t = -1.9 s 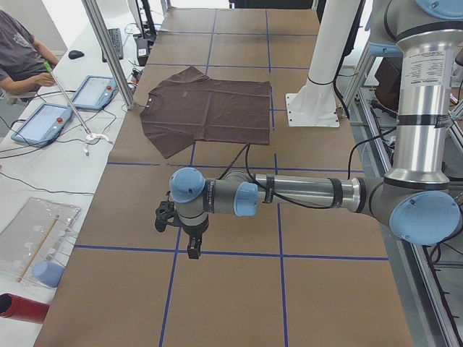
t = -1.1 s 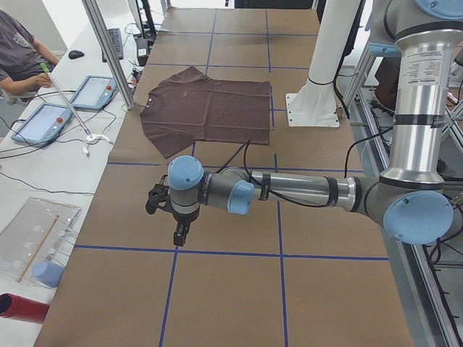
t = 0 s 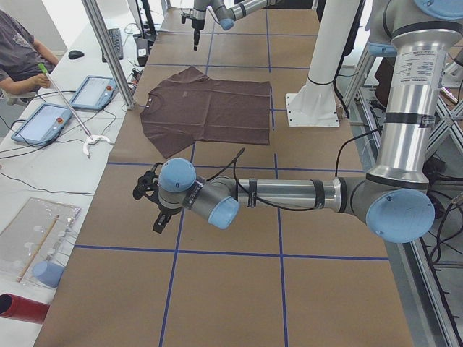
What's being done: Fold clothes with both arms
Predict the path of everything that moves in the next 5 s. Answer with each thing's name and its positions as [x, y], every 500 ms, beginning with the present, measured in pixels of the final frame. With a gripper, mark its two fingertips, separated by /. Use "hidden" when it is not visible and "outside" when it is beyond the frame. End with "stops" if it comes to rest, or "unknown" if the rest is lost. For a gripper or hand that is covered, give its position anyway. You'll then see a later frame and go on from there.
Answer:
robot's left gripper: [161, 226]/[174, 204] [156, 221]/[170, 199] stops
robot's right gripper: [195, 52]/[195, 47] [191, 67]/[193, 61] [189, 69]/[191, 62] [189, 70]/[190, 66] [189, 70]/[190, 65] [190, 71]/[191, 63] [191, 72]/[193, 65] [192, 71]/[193, 68] [191, 69]/[191, 69] [189, 68]/[189, 68] [182, 77]/[182, 77]

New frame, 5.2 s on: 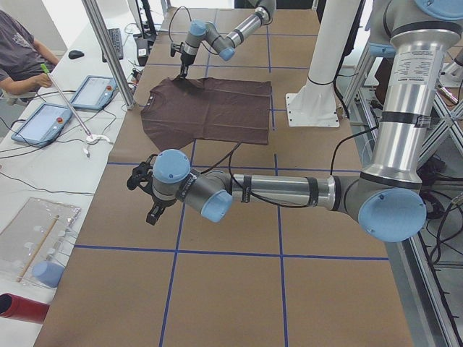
robot's left gripper: [155, 218]/[169, 196] [153, 216]/[167, 194] [150, 178]/[161, 159] [163, 149]/[170, 132] [166, 149]/[170, 134] [164, 157]/[167, 142] [166, 159]/[168, 145] [166, 159]/[168, 147] [166, 156]/[168, 148] [167, 149]/[167, 148] [166, 120]/[166, 120]
robot's right gripper: [180, 83]/[180, 83] [179, 88]/[179, 83] [188, 74]/[189, 66] [190, 61]/[191, 54] [193, 64]/[193, 56] [192, 60]/[192, 53] [191, 57]/[191, 50] stops

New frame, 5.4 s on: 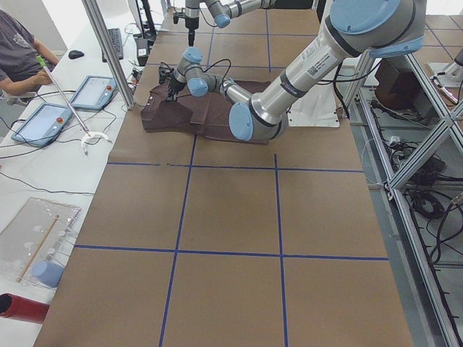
robot's left gripper: [167, 102]/[167, 101] [176, 105]/[176, 96] [182, 106]/[183, 92] [192, 110]/[195, 96] [198, 107]/[202, 93] [199, 105]/[203, 90] [199, 104]/[203, 89] [199, 104]/[203, 89] [199, 104]/[204, 89] [205, 107]/[206, 91] [241, 121]/[236, 106]
robot's right gripper: [191, 52]/[192, 46] [192, 52]/[193, 45] [203, 53]/[204, 46] [234, 69]/[236, 62] [260, 83]/[260, 75] [265, 86]/[264, 78] [266, 87]/[266, 79] [268, 86]/[267, 80] [268, 83]/[268, 83] [268, 79]/[268, 79] [265, 76]/[265, 76]

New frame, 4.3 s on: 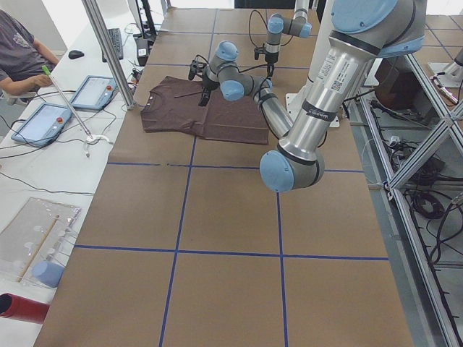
dark brown T-shirt: [207, 108] [207, 108] [207, 108] [207, 108] [207, 108] [207, 108] [207, 108] [208, 107] [210, 106] [213, 104] [227, 107]
robot's left gripper: [200, 105]/[204, 90] [220, 112]/[218, 96] [255, 132]/[248, 119] [269, 143]/[261, 131] [270, 145]/[263, 135] [269, 146]/[263, 136] [268, 145]/[264, 139] [266, 142]/[265, 140] [266, 137]/[266, 137] [274, 122]/[274, 122] [298, 114]/[297, 114]
robot's right gripper: [268, 81]/[268, 81] [267, 77]/[267, 77] [263, 75]/[263, 75] [262, 75]/[262, 75] [261, 75]/[261, 75] [261, 75]/[261, 75] [261, 75]/[261, 75] [261, 75]/[261, 75] [261, 74]/[261, 74] [264, 70]/[265, 70] [280, 65]/[280, 65]

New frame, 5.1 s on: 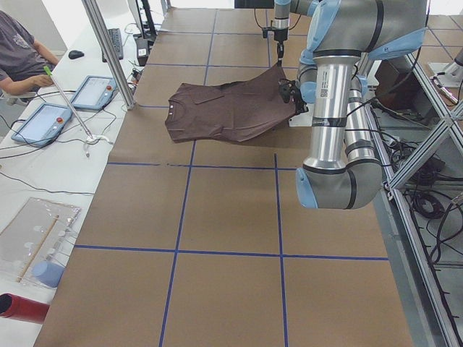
dark brown T-shirt: [230, 107] [229, 109] [224, 110] [214, 111] [208, 111] [205, 112] stops
robot's left gripper: [300, 114]/[300, 114] [291, 112]/[291, 111] [259, 111]/[259, 110] [225, 113]/[225, 113] [209, 125]/[209, 125] [194, 129]/[194, 128] [178, 130]/[178, 130] [174, 131]/[174, 131] [174, 129]/[174, 129] [173, 128]/[174, 123] [174, 131]/[178, 117]
robot's right gripper: [281, 64]/[281, 64] [276, 63]/[276, 63] [251, 60]/[251, 60] [224, 60]/[224, 60] [205, 61]/[205, 60] [191, 69]/[191, 69] [186, 72]/[186, 71] [183, 70]/[183, 70] [182, 71]/[182, 71] [184, 73]/[184, 71] [198, 77]/[200, 71]

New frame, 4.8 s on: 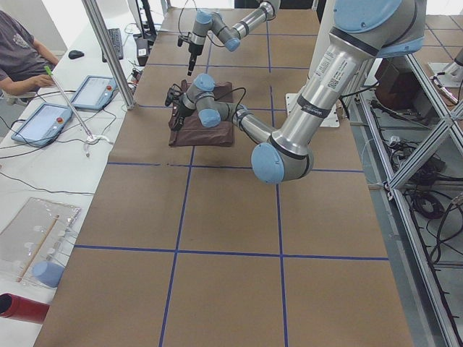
dark brown T-shirt: [203, 114] [203, 114] [203, 114] [203, 114] [203, 114] [215, 108] [228, 101] [241, 95] [247, 94] [251, 93] [251, 93]
robot's left gripper: [173, 130]/[176, 119] [177, 130]/[181, 115] [178, 130]/[182, 115] [178, 131]/[182, 116] [179, 133]/[182, 118] [179, 132]/[182, 117] [179, 131]/[182, 116] [179, 131]/[183, 116] [183, 130]/[186, 115] [205, 125]/[202, 109] [234, 124]/[226, 110]
robot's right gripper: [189, 76]/[190, 71] [218, 77]/[220, 71] [227, 83]/[229, 77] [222, 87]/[224, 81] [223, 86]/[224, 84] [225, 83]/[225, 83] [250, 76]/[250, 76] [284, 72]/[284, 72] [283, 69]/[282, 67] [252, 57]/[253, 54] [238, 55]/[240, 53]

